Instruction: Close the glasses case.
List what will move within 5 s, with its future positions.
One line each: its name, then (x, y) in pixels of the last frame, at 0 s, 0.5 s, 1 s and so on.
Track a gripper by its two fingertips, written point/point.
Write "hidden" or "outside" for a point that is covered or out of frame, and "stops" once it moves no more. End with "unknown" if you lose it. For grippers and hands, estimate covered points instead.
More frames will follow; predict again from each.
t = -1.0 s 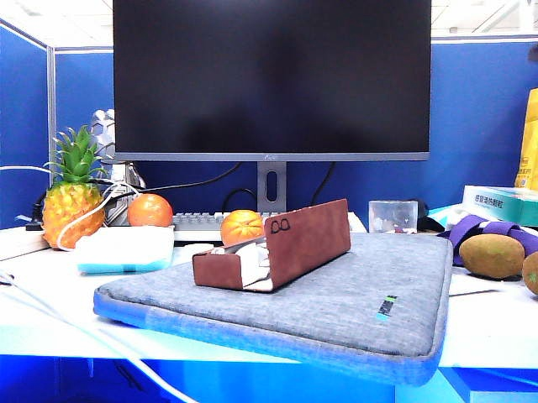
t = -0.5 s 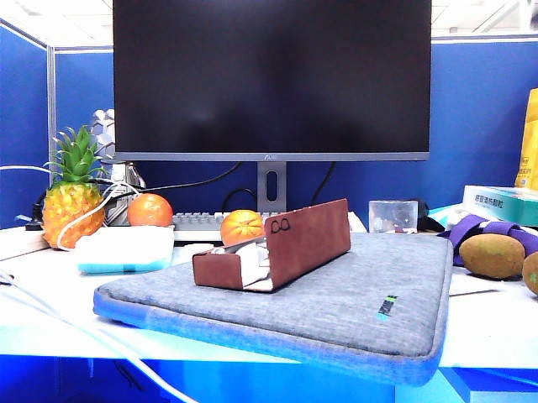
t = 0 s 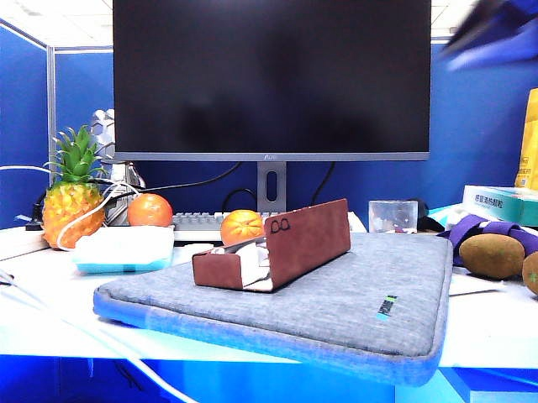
brown leather glasses case: (279, 249) (279, 249) (279, 249) (279, 249) (279, 249) (279, 249) (276, 250) (259, 257) stops
robot's left gripper: outside (37, 82)/(75, 63) (114, 104)/(155, 102) (96, 103)/(137, 103) (103, 109)/(140, 103) (106, 113)/(141, 105) (106, 113)/(141, 105) (105, 113)/(140, 105) outside outside outside
robot's right gripper: (452, 47)/(465, 53) (382, 143)/(392, 148) (357, 207)/(367, 214) (294, 194)/(303, 200) (302, 118)/(311, 123) (346, 189)/(355, 193) (317, 215)/(326, 220) (249, 219)/(259, 225) (276, 23)/(286, 30) outside outside

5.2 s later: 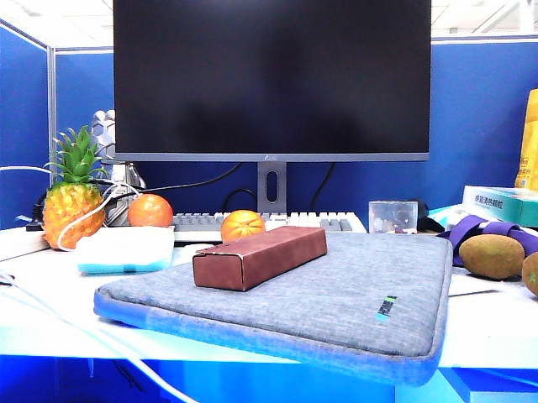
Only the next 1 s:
robot's right gripper: outside (514, 59)/outside (522, 112)/outside

